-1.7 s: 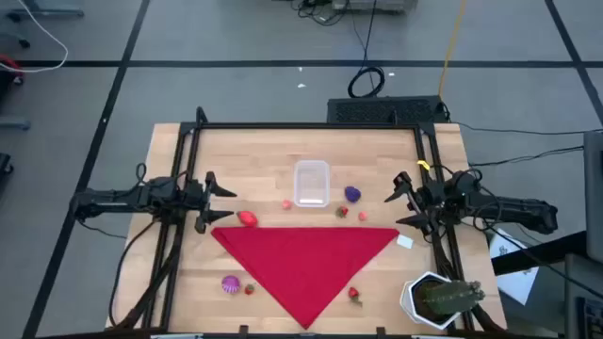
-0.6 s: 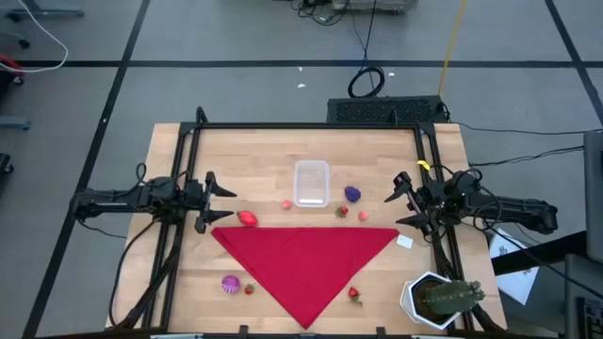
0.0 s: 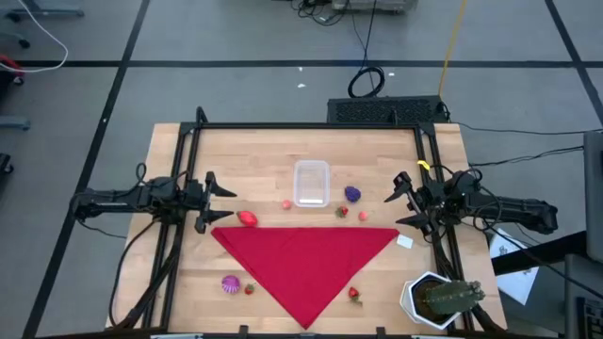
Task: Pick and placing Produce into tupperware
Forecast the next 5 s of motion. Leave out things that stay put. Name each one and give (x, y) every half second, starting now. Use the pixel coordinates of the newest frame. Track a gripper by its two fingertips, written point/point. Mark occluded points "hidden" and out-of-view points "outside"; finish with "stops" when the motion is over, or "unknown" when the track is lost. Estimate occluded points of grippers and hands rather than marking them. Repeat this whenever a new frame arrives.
robot's left gripper: (237, 196)/(234, 213) (237, 196)/(234, 213) (237, 192)/(234, 209) (235, 183)/(236, 199) (228, 180)/(230, 196) stops
robot's right gripper: (391, 223)/(381, 205) (397, 221)/(386, 202) (397, 220)/(385, 201) (396, 189)/(391, 167) (357, 174)/(363, 157) (359, 186)/(368, 170) (357, 194)/(366, 181) (351, 197)/(360, 185) stops

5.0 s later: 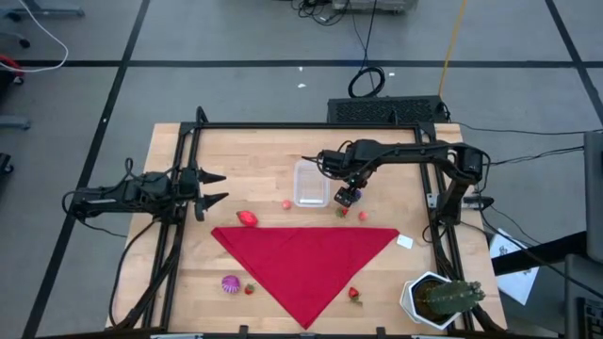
purple grape bunch: (352, 194) (352, 194) (352, 194) hidden hidden hidden hidden hidden (335, 174) (328, 174) (319, 174)
robot's right gripper: (351, 197)/(360, 184) (350, 199)/(358, 185) (350, 202)/(359, 189) (349, 203)/(357, 190) (347, 202)/(355, 190) (347, 201)/(354, 191) (348, 201)/(354, 191) (348, 197)/(355, 187) (337, 185)/(343, 175) (316, 176)/(321, 164) (308, 172)/(312, 160)

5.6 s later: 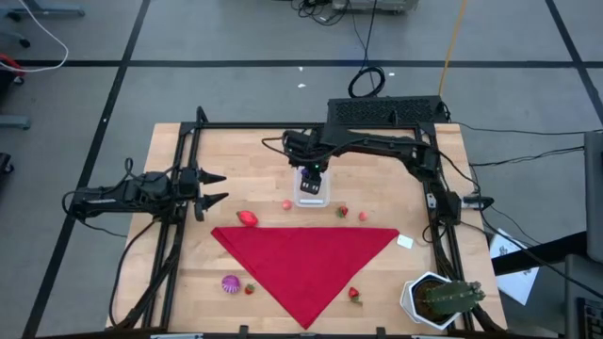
robot's right gripper: (310, 182)/(313, 170) (311, 187)/(313, 176) (310, 189)/(313, 178) (310, 189)/(313, 177) (309, 189)/(312, 177) (311, 190)/(313, 179) (312, 191)/(315, 180) (312, 193)/(314, 178) (312, 192)/(315, 177) (312, 184)/(316, 167) (324, 200)/(329, 183)

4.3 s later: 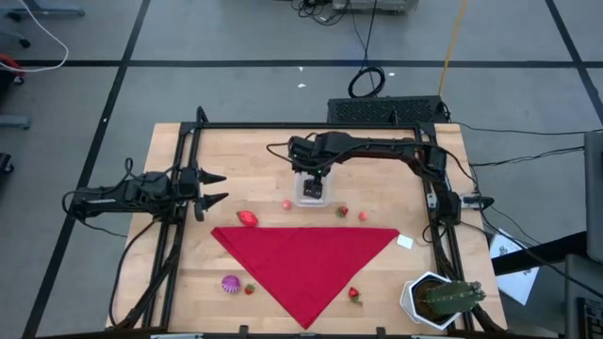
robot's right gripper: (310, 186)/(314, 171) (314, 188)/(319, 172) (338, 205)/(343, 187) (346, 210)/(354, 194) (348, 211)/(349, 192) (349, 213)/(342, 196) (352, 215)/(342, 201) stops

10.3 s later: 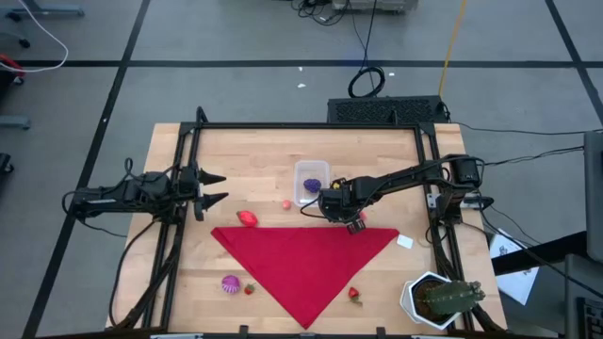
small strawberry with green leaves: hidden hidden hidden hidden (317, 186) (306, 169) (301, 173) (303, 174) stops
robot's right gripper: (343, 213)/(340, 205) (343, 212)/(340, 204) (343, 210)/(340, 201) (341, 205)/(340, 196) (314, 190)/(313, 180) (301, 175)/(302, 165) (298, 178)/(300, 169) stops

